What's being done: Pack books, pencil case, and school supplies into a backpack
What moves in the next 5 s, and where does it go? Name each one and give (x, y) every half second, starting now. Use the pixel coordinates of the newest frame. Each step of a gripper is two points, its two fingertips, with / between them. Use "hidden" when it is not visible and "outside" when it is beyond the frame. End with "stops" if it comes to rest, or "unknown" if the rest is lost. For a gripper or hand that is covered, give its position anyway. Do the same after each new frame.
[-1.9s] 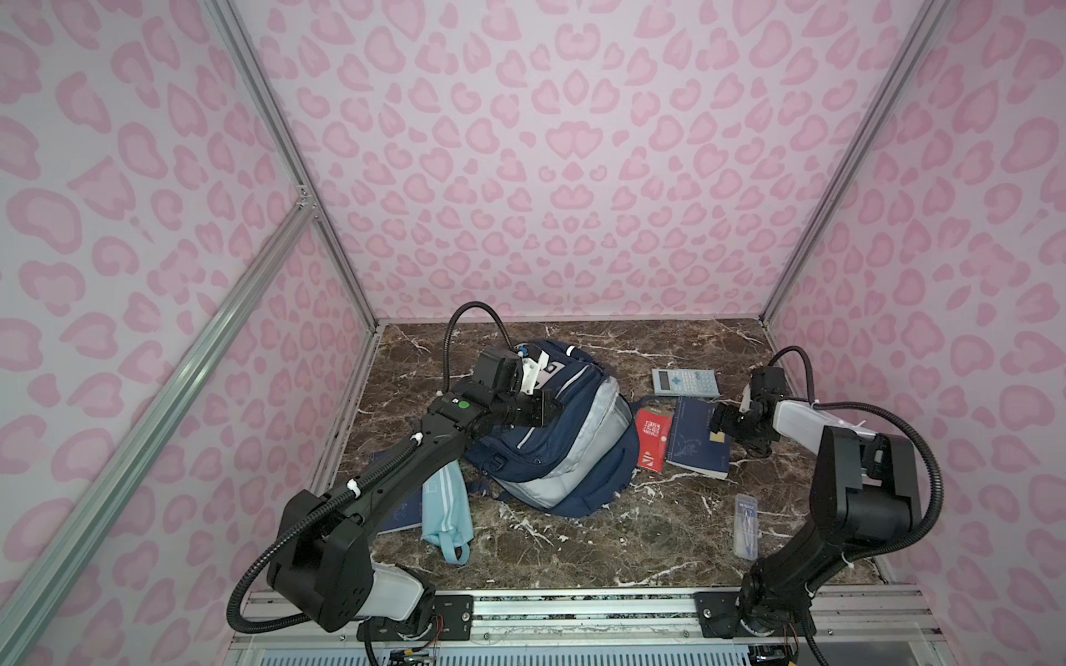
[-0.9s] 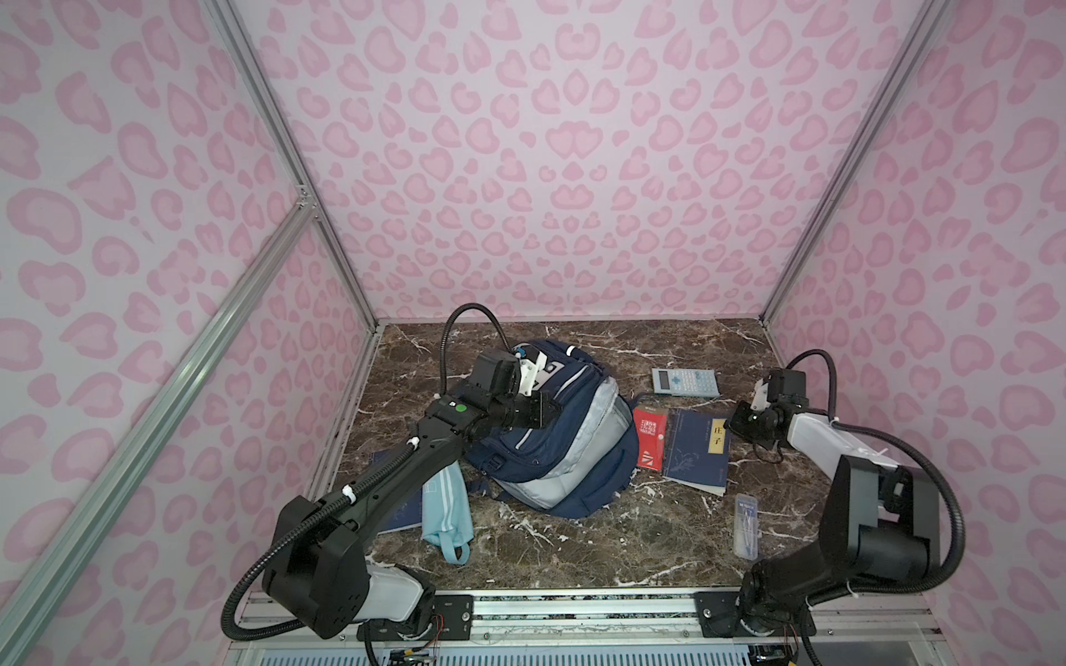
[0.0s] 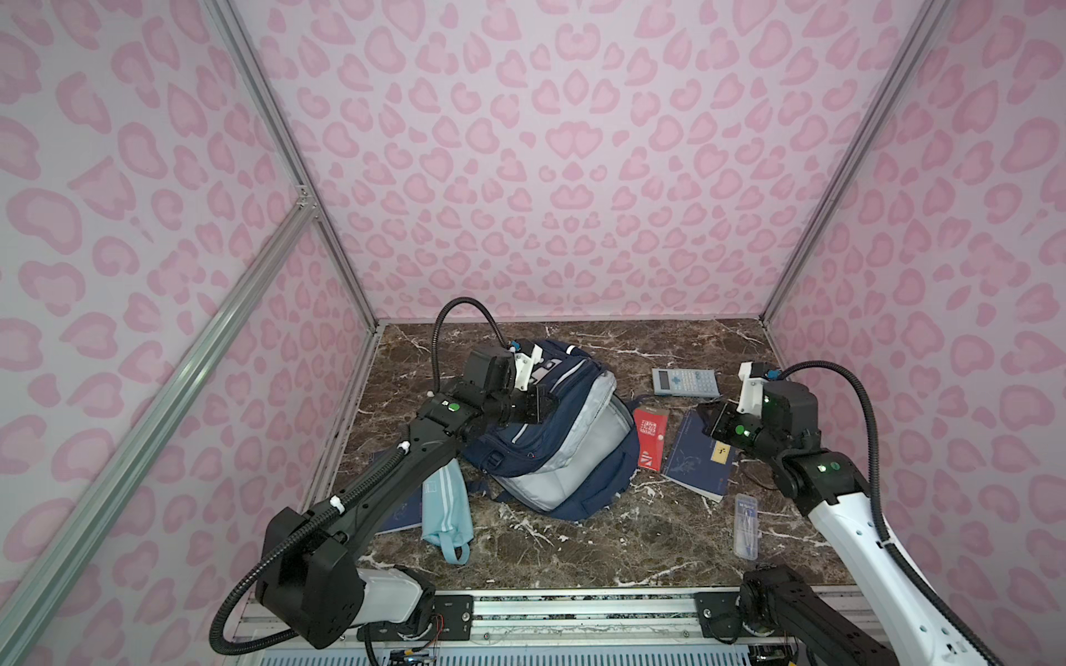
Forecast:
blue book with yellow label: (701, 455) (701, 455) (701, 455) (701, 455) (701, 455) (706, 459) (715, 449) (696, 422) (674, 416) stops
left gripper: (551, 401)/(551, 408) (566, 410)/(566, 416) (646, 423)/(642, 435) (690, 433)/(683, 448) (695, 437)/(688, 452) (690, 439)/(684, 454) (688, 428)/(683, 443) (682, 431)/(666, 446) (671, 425)/(648, 442) (662, 417)/(640, 437) (654, 412)/(637, 435)
right gripper: (701, 411)/(705, 430) (721, 433)/(721, 448) (725, 435)/(724, 449) (726, 438)/(726, 451) (724, 435)/(725, 450) (734, 439)/(733, 451) (741, 428)/(740, 438) (722, 403)/(728, 416) (702, 407)/(710, 423) (669, 412)/(685, 436) (680, 411)/(696, 438)

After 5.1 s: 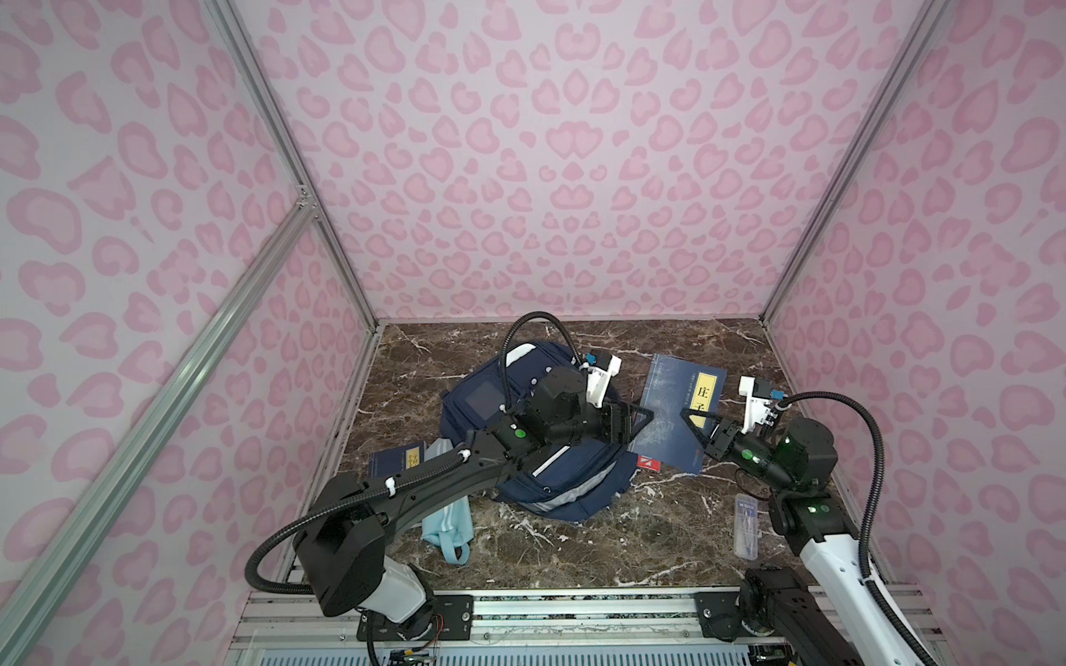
blue book with yellow label: (678, 413) (690, 431) (680, 442) (640, 456) hidden hidden hidden hidden hidden hidden hidden
left gripper: (653, 411)/(636, 435) (602, 440)/(594, 455) (611, 443)/(604, 452) (583, 424)/(578, 431) (565, 408)/(561, 415) (574, 401)/(571, 408) (579, 394)/(576, 402) (566, 401)/(562, 409) (553, 398)/(550, 407) (568, 402)/(564, 411) (508, 385)/(506, 403)
right gripper: (683, 411)/(698, 438) (695, 428)/(706, 451) (685, 438)/(697, 459) (632, 447)/(641, 464) (573, 435)/(576, 447) (588, 451)/(592, 467) (604, 464)/(608, 483) (634, 458)/(636, 478) (642, 438)/(648, 461) (583, 466)/(590, 485) (550, 491)/(556, 511)

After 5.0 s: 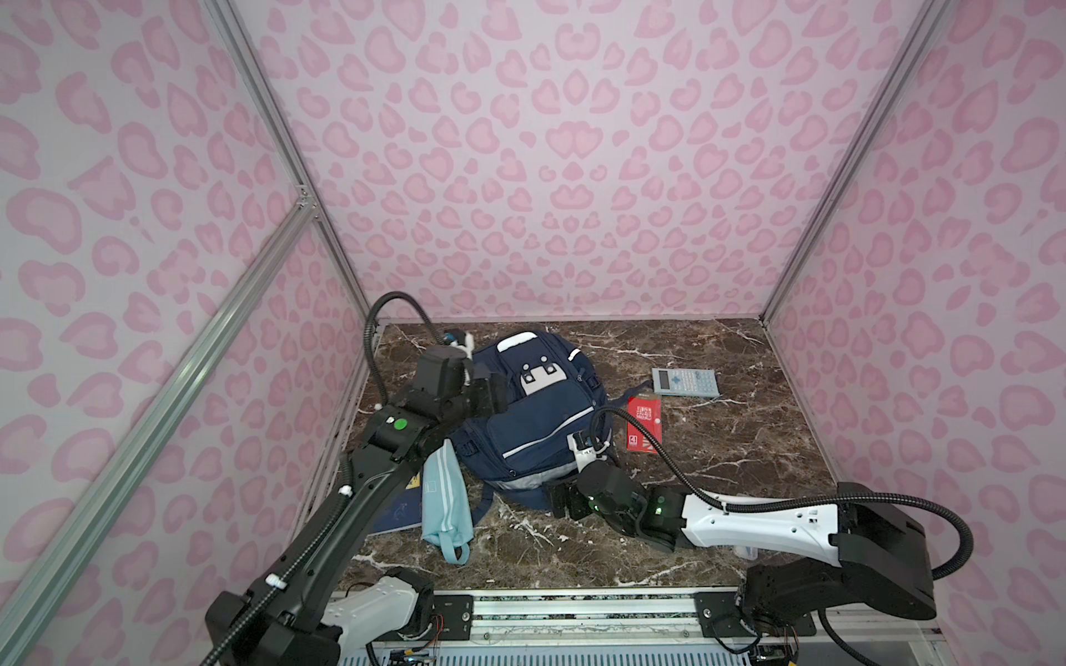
blue book with yellow label: (396, 488) (396, 488) (396, 488) (398, 488) (397, 488) (395, 488) (418, 485) (478, 438) (551, 433) (549, 439) (559, 441)
light blue pencil case: (445, 501) (445, 501) (445, 501) (477, 496) (490, 495) stops
left gripper: (508, 385)/(506, 403) (405, 441)/(396, 461) (390, 465)/(383, 481) (404, 468)/(396, 485) (409, 466)/(401, 484) (408, 461)/(400, 480) (411, 453)/(403, 470) (450, 415)/(451, 436) (488, 416)/(495, 438) (527, 419)/(510, 447) (550, 419)/(526, 447)
right gripper: (550, 491)/(556, 511) (455, 491)/(471, 514) (393, 495)/(410, 511) (413, 481)/(424, 499) (416, 474)/(424, 490) (408, 470)/(415, 483) (435, 460)/(438, 470) (505, 421)/(506, 431) (585, 430)/(588, 441) (571, 433)/(585, 447) (579, 435)/(596, 450)

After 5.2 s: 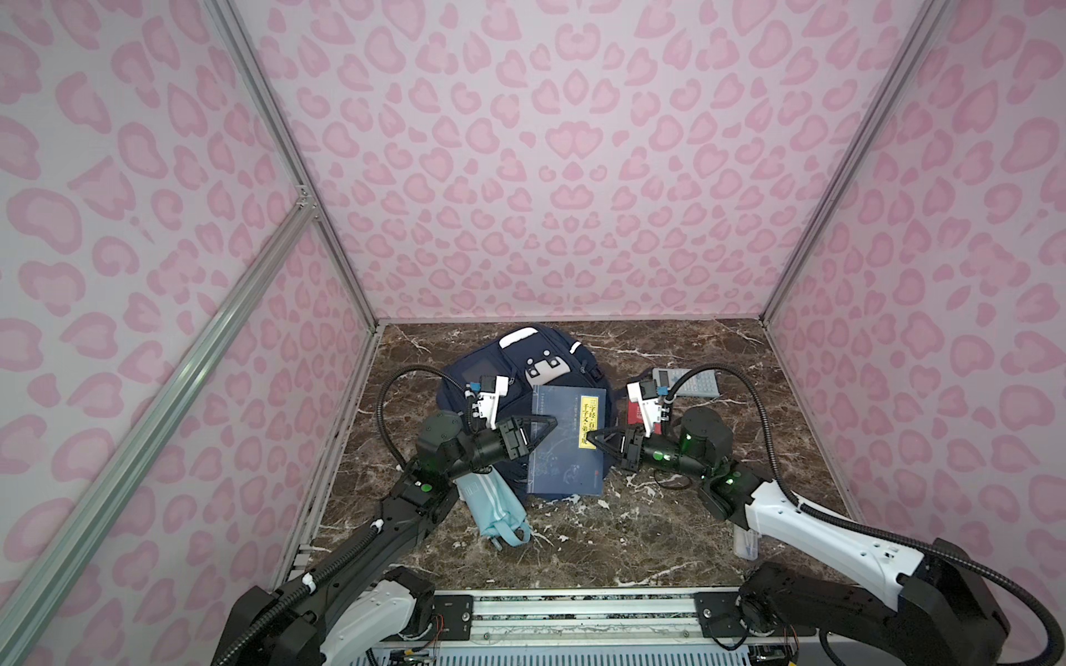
blue book with yellow label: (566, 441) (670, 430) (665, 454) hidden hidden hidden hidden hidden hidden hidden hidden
left gripper: (556, 418)/(533, 446) (576, 431)/(566, 450) (578, 432)/(571, 442) (570, 411)/(564, 419) (560, 385)/(555, 394) (550, 360)/(546, 368) (528, 387)/(525, 395) (507, 414)/(503, 423) (491, 436)/(487, 444) (495, 432)/(492, 441) (499, 429)/(496, 438)
right gripper: (586, 435)/(603, 450) (683, 430)/(693, 449) (678, 453)/(687, 467) (639, 449)/(647, 462) (598, 438)/(605, 451) (558, 426)/(563, 440) (548, 446)/(553, 459) (539, 467)/(543, 479) (530, 481)/(534, 493) (526, 472)/(529, 483) (522, 462)/(525, 474)

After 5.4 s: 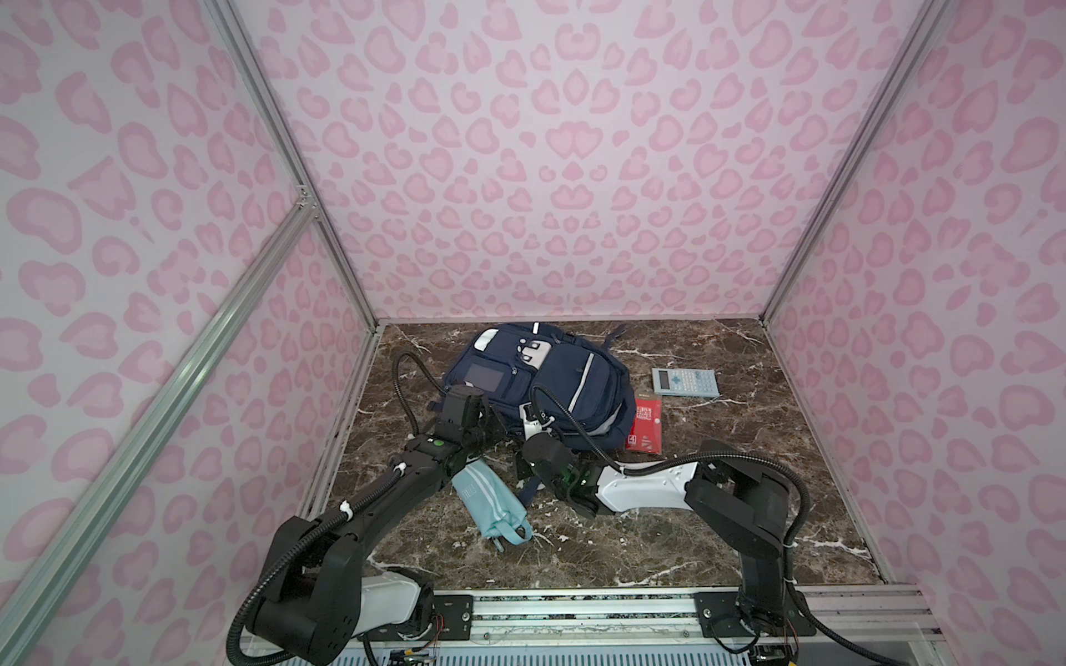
left gripper: (503, 426)/(500, 436) (506, 425)/(502, 435) (508, 425)/(505, 435) (503, 448)/(500, 458) (521, 451)/(518, 461) (527, 448)/(523, 459) (530, 446)/(525, 458) (524, 446)/(519, 458) (520, 446)/(517, 457) (530, 446)/(527, 456) (540, 446)/(536, 456)
right gripper: (518, 455)/(521, 466) (545, 465)/(549, 479) (573, 476)/(576, 491) (536, 488)/(541, 501) (525, 490)/(530, 503) (549, 474)/(557, 490) (563, 463)/(573, 481) (541, 473)/(548, 487) (600, 489)/(606, 504) (572, 484)/(577, 498) (541, 473)/(546, 487)

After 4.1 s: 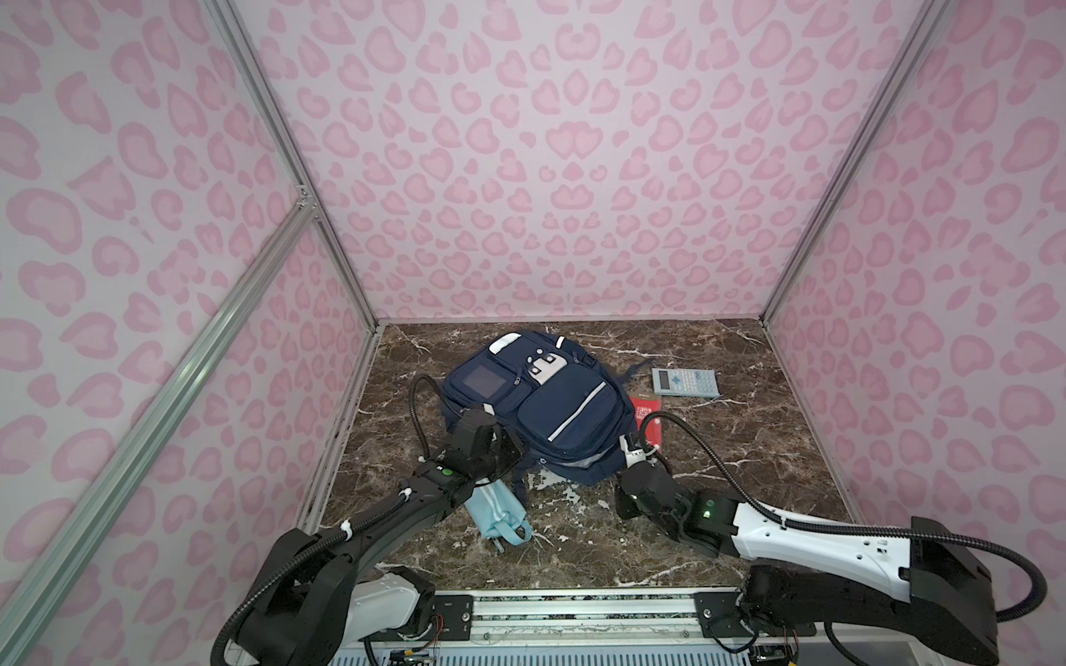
navy backpack: (541, 405) (548, 405) (553, 404) (556, 401) (571, 405) (575, 412) (566, 418) (557, 421) stops
left gripper: (520, 446)/(516, 456) (533, 446)/(529, 456) (541, 446)/(537, 456) (543, 445)/(538, 455) (539, 449)/(535, 459) (531, 456)/(528, 466) (522, 461)/(519, 471) (512, 461)/(509, 471) (511, 460)/(507, 470) (515, 457)/(511, 467) (519, 455)/(516, 465)
right gripper: (616, 493)/(621, 508) (560, 482)/(565, 496) (542, 471)/(547, 484) (561, 476)/(566, 490) (542, 485)/(547, 497) (538, 492)/(543, 504) (557, 499)/(562, 512) (567, 502)/(572, 515) (574, 500)/(579, 513) (579, 494)/(585, 507) (584, 489)/(590, 501)

